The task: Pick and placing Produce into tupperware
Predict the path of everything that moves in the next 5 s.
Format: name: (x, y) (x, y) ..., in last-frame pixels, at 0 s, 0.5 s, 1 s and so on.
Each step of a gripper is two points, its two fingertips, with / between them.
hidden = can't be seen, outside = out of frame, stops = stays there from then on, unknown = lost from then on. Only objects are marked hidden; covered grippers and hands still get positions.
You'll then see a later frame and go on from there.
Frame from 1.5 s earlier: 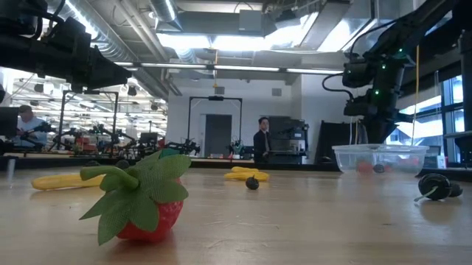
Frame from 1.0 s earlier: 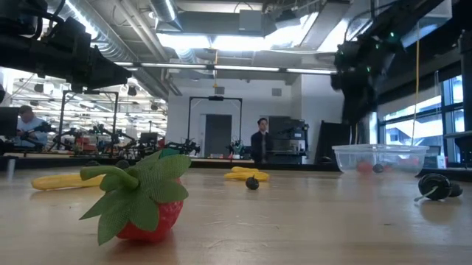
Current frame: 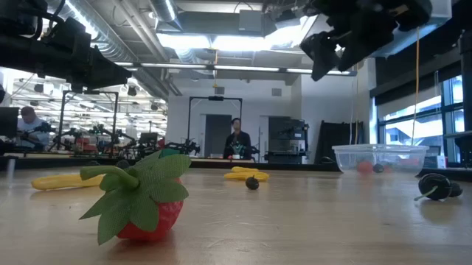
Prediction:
dark cherry with stem: (434, 187) (434, 187) (434, 187) (433, 187) (428, 187) (370, 130) (329, 89) (353, 114) (373, 140) (383, 160) (386, 168)
robot's right gripper: (340, 71)/(315, 80) (391, 125)/(347, 131) (461, 174)/(394, 174) (453, 203)/(401, 198) (423, 200)/(421, 200) (347, 147)/(347, 147) (319, 82)/(319, 82) (352, 108)/(352, 108) (365, 144)/(365, 144) (372, 155)/(375, 155) (342, 124)/(352, 125)

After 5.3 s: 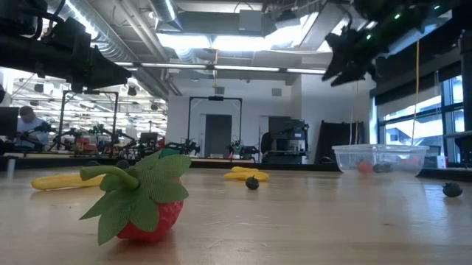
robot's right gripper: (322, 80)/(330, 85) (324, 60)/(329, 69) (349, 53)/(347, 66) (372, 81)/(372, 94) (399, 117)/(395, 129) (421, 172)/(416, 180) (439, 203)/(431, 204) (463, 208)/(446, 205) outside/(455, 204) outside/(461, 209) outside/(461, 214)

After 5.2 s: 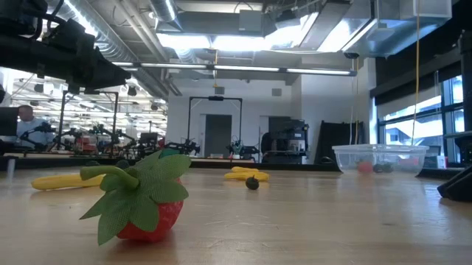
robot's right gripper: (470, 217)/(462, 214) (468, 211)/(465, 211) (430, 150)/(431, 154) (351, 73)/(353, 77) (348, 69)/(350, 71) (362, 87)/(365, 88) (360, 130)/(363, 131) (365, 150)/(372, 150) (334, 128)/(340, 131) (285, 90)/(286, 96) (250, 109)/(248, 113)

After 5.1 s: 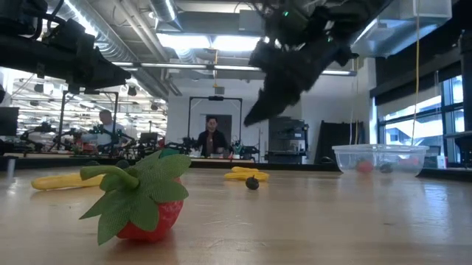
yellow baby corn: (247, 176) (247, 176) (247, 176) (247, 176) (247, 176) (247, 176) (249, 176) (249, 175) (269, 141) (334, 119) (365, 149)
robot's right gripper: (247, 122)/(245, 126) (248, 155)/(246, 157) (240, 148)/(239, 151) (241, 143)/(238, 149) (241, 149)/(241, 153) (248, 159)/(248, 157) (252, 179)/(251, 176) (254, 182)/(254, 182) (272, 141)/(272, 141) (337, 121)/(337, 121) (365, 149)/(366, 149)

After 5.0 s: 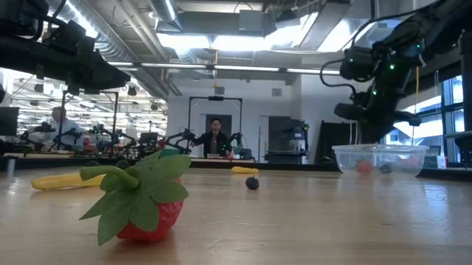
dark cherry with stem: (386, 168) (386, 168) (378, 168) stops
dark blueberry: (384, 169) (384, 169) (376, 169) stops
yellow baby corn: (365, 149) (359, 162) (346, 169) stops
yellow baby corn: (245, 170) (245, 170) (245, 170) (245, 170) (245, 170) (245, 170) (245, 170) (245, 170) (245, 170) (253, 167) (275, 124)
clear plastic container: (381, 160) (381, 160) (372, 160) stops
robot's right gripper: (365, 149)/(366, 149) (359, 147)/(368, 147) (306, 112)/(314, 122) (290, 99)/(291, 107) (267, 120)/(263, 122) (259, 156)/(251, 155) (263, 173)/(256, 170) (255, 172)/(249, 170) (259, 173)/(256, 172) (263, 171)/(263, 171) (276, 122)/(276, 122)

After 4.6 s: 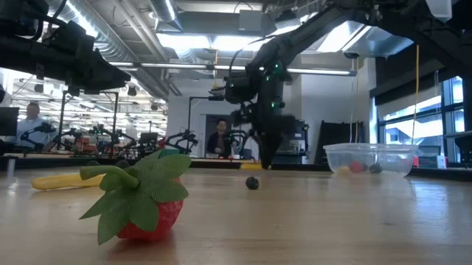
yellow baby corn: (255, 166) (279, 113) (317, 104) (353, 139) (368, 161) (365, 169) stops
robot's right gripper: (265, 166)/(265, 166) (283, 111)/(283, 111) (331, 93)/(331, 93) (364, 146)/(364, 146) (371, 156)/(374, 157) (347, 138)/(356, 141) (278, 78)/(278, 88) (249, 63)/(251, 75) (240, 119)/(242, 127) (250, 174)/(251, 174) (252, 186)/(255, 183)

